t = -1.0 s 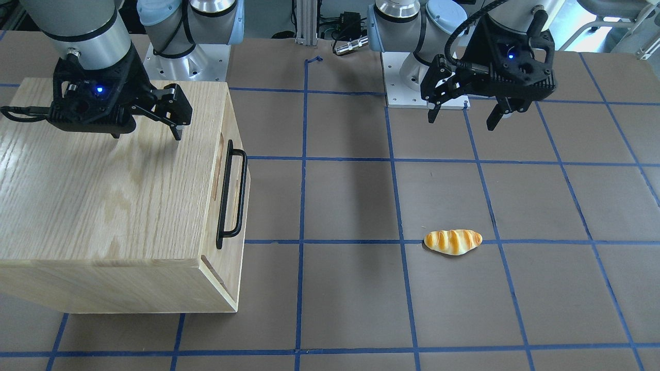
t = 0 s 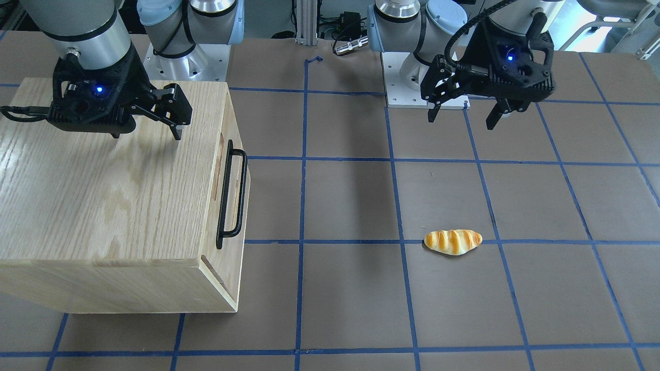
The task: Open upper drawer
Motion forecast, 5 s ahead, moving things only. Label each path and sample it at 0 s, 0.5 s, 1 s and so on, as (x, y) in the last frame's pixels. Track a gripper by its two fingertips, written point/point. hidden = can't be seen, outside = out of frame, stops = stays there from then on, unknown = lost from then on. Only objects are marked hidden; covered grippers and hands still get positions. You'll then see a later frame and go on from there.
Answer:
wooden upper drawer with black handle: (136, 190) (136, 190) (136, 190) (136, 190) (136, 190) (136, 190) (136, 190) (136, 190) (139, 190) (142, 190) (154, 190)
robot's left gripper: (486, 126)/(433, 119) (485, 124)/(432, 118) (475, 142)/(424, 140) (398, 178)/(349, 176) (309, 187)/(261, 181) (287, 193)/(240, 186) (282, 195)/(236, 188) (279, 196)/(233, 188) (282, 197)/(237, 189) (286, 199)/(241, 190) (299, 203)/(254, 194)

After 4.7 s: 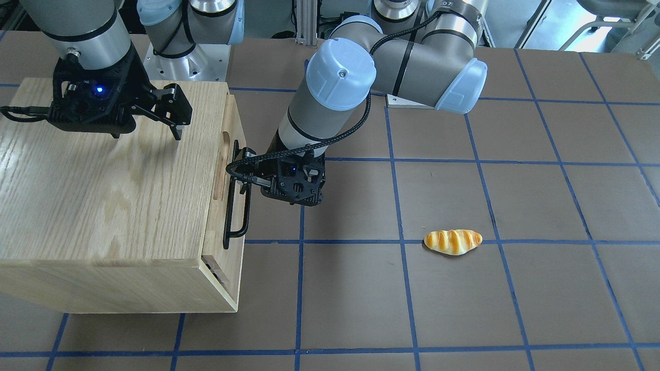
wooden upper drawer with black handle: (142, 190) (159, 190) (176, 190) (197, 190) (222, 190) (242, 190) (252, 190) (262, 190) (269, 190) stops
robot's left gripper: (290, 200)/(244, 191) (306, 206)/(261, 196) (322, 211)/(277, 203) (345, 210)/(301, 202) (366, 206)/(323, 199) (388, 208)/(345, 201) (408, 205)/(367, 199) (430, 192)/(388, 187) (491, 140)/(442, 138) (499, 114)/(444, 112) (503, 118)/(447, 116)

